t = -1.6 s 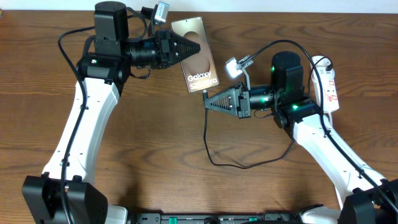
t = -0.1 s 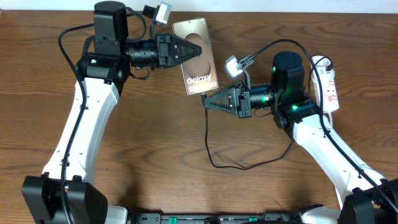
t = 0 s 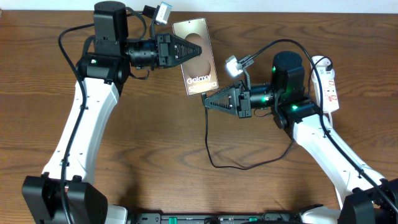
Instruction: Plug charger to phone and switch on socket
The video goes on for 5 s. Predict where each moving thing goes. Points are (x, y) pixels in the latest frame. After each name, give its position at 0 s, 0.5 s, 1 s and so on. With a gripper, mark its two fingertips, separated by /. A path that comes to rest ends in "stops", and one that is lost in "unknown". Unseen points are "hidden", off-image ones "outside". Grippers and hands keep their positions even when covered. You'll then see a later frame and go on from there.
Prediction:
robot's right gripper: (206, 102)/(206, 102) (205, 100)/(205, 100) (205, 96)/(205, 96) (205, 96)/(205, 94) (205, 94)/(206, 88) (206, 103)/(205, 93) (207, 108)/(205, 101) (205, 106)/(205, 101) (202, 104)/(202, 104) (202, 107)/(202, 107) (204, 110)/(204, 110)

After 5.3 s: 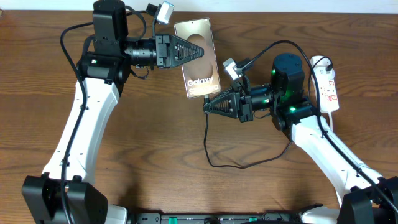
robot's right gripper: (205, 108)/(205, 108) (205, 108)/(205, 108) (206, 109)/(206, 109) (206, 109)/(206, 109) (206, 109)/(206, 109) (205, 108)/(205, 108) (205, 108)/(205, 108) (205, 107)/(205, 107) (205, 105)/(205, 105) (208, 95)/(207, 88) (211, 106)/(207, 95)

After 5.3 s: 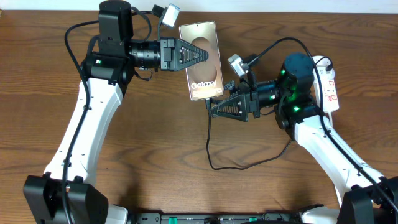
Galaxy smartphone: (201, 61) (201, 60) (200, 59) (199, 58) (200, 59) (205, 65) stops
robot's left gripper: (207, 54)/(207, 54) (206, 53)/(206, 53) (204, 53)/(204, 53) (204, 53)/(204, 53) (206, 55)/(207, 56) (213, 62)/(213, 62) stops
robot's right gripper: (213, 111)/(208, 102) (203, 108)/(202, 107) (202, 106)/(202, 106) (203, 105)/(203, 105) (206, 105)/(206, 105) (209, 102)/(206, 93) (223, 104)/(218, 94) (228, 107)/(222, 95) (227, 103)/(228, 97) (233, 114)/(236, 113) (217, 123)/(219, 115)

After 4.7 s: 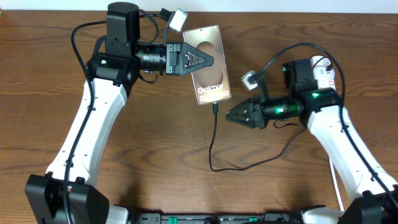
Galaxy smartphone: (207, 65) (207, 65) (207, 65) (207, 65) (206, 63) (203, 60) (201, 59) (202, 63) (203, 70) (201, 77) (171, 83)
robot's left gripper: (212, 59)/(212, 59) (212, 59)/(212, 59) (212, 59)/(212, 59) (212, 59)/(212, 59) (211, 58)/(211, 58) (208, 55)/(208, 55) (206, 57)/(207, 57) (206, 61)/(206, 61) (211, 68)/(211, 68) (207, 73)/(208, 73) (171, 80)/(172, 80)
robot's right gripper: (226, 117)/(229, 113) (218, 124)/(218, 114) (221, 119)/(219, 107) (215, 117)/(213, 107) (213, 107)/(213, 107) (212, 103)/(212, 103) (215, 101)/(215, 101) (216, 104)/(216, 104) (217, 103)/(215, 100) (224, 98)/(221, 90) (222, 112)/(238, 106)

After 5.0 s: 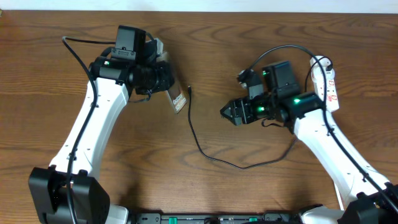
Galaxy smartphone: (171, 83) (156, 107) stops
black charger cable: (259, 164) (259, 164) (259, 164) (259, 164) (259, 164) (259, 164) (259, 164) (266, 170) (274, 175) stops
robot's left gripper: (171, 80)/(172, 80) (157, 107)/(158, 107) stops
robot's right gripper: (222, 112)/(238, 106) (222, 114)/(241, 107) (204, 108)/(221, 101) (188, 112)/(205, 105) (216, 120)/(220, 119) (197, 103)/(214, 99) (181, 101)/(198, 96) (211, 122)/(223, 118) (220, 108)/(232, 108) (220, 108)/(227, 108) (225, 104)/(228, 104)

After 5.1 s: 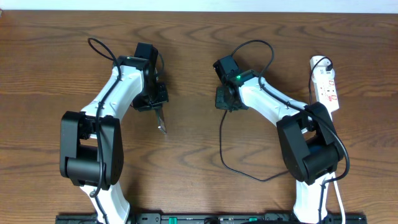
Galaxy smartphone: (157, 110) (159, 86) (165, 58) (172, 45) (180, 41) (182, 40) (185, 38) stops
black charger cable: (275, 176) (278, 178) (274, 170) (270, 166) (268, 163) (264, 161) (262, 160) stops
robot's left gripper: (157, 107)/(158, 107) (158, 86)/(158, 86) (162, 58)/(163, 57) (164, 40)/(164, 40) (179, 40)/(179, 40) (179, 40)/(179, 40) (182, 38)/(183, 38) stops
robot's right gripper: (227, 104)/(227, 104) (221, 100)/(221, 100) (210, 100)/(210, 100) (203, 103)/(203, 103) (203, 100)/(203, 100) (200, 91)/(200, 91) (200, 89)/(200, 89) stops

